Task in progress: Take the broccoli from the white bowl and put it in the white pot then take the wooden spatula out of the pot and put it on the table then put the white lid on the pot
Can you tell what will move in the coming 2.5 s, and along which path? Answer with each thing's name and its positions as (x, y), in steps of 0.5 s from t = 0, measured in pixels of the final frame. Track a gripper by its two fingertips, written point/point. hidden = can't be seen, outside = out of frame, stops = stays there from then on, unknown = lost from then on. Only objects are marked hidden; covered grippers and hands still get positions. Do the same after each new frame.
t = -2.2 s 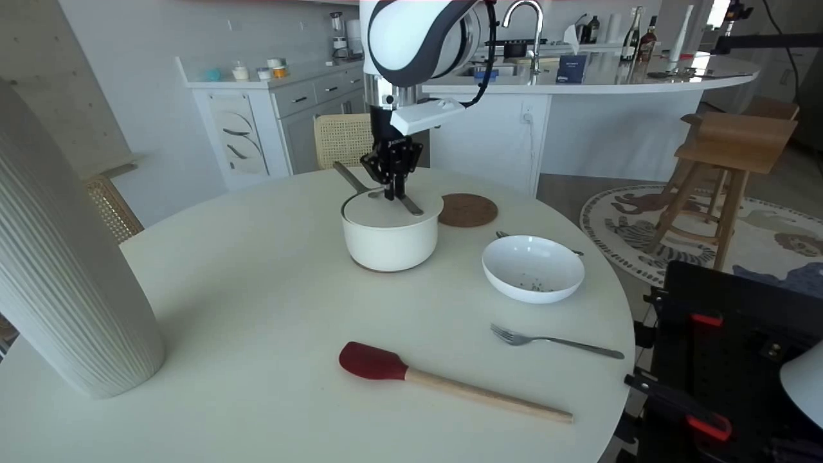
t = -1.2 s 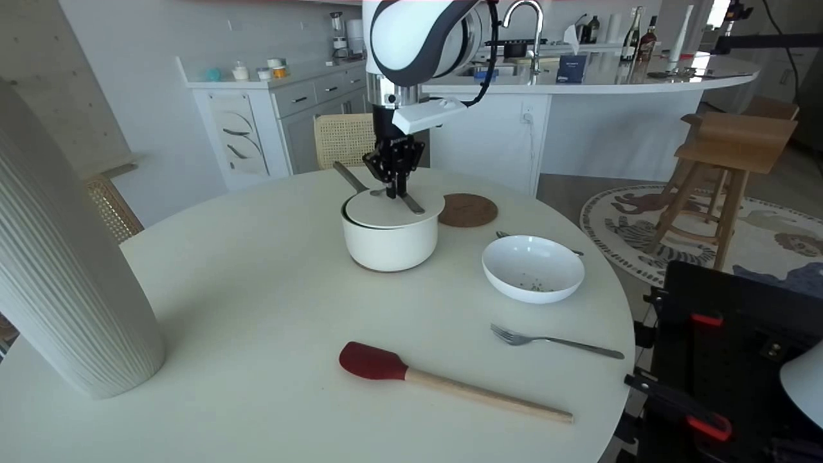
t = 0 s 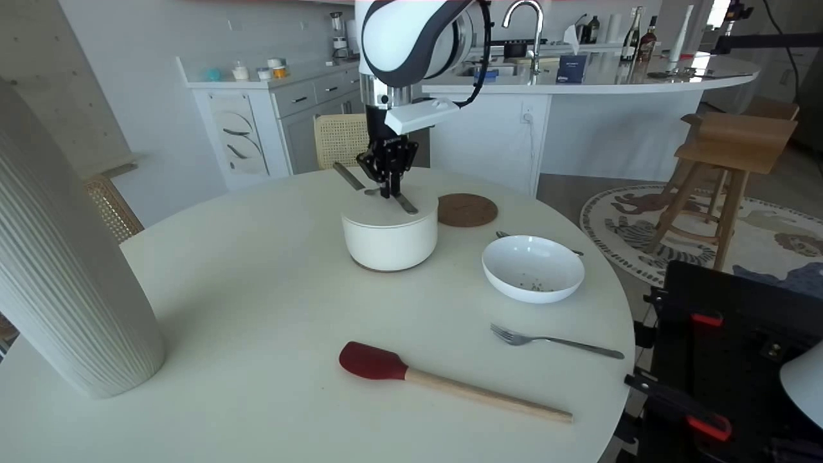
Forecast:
gripper: (394, 191)/(386, 195) (399, 182)/(380, 190) (401, 166)/(368, 178) (398, 148)/(363, 159) (412, 139)/(376, 150) (431, 131)/(395, 141)

